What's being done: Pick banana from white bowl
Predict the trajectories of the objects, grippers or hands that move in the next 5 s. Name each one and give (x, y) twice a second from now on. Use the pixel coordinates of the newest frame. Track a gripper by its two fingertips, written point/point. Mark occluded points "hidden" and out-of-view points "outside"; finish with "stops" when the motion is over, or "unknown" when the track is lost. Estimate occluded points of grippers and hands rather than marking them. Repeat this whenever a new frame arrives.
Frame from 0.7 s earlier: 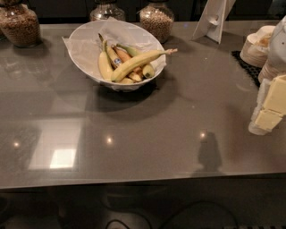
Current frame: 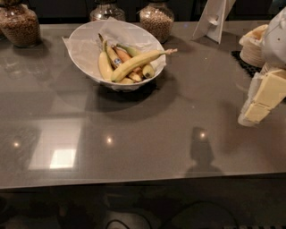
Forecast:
robot gripper: (245, 123)/(242, 42) (209, 93)/(206, 14) (176, 67)/(174, 0) (173, 68)/(172, 0) (165, 66)/(161, 7) (154, 60)/(150, 22) (150, 59)/(147, 34) (149, 61)/(146, 40) (151, 64)/(148, 44) (153, 64)/(150, 47) (154, 62)/(151, 49)

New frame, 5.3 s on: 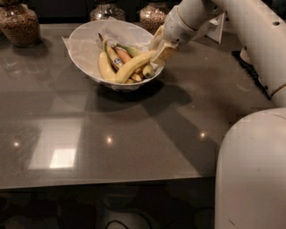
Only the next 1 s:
long yellow banana: (141, 61) (142, 57) (144, 50)
robot gripper: (154, 62)/(151, 49) (156, 56)/(153, 43) (161, 50)/(159, 36)

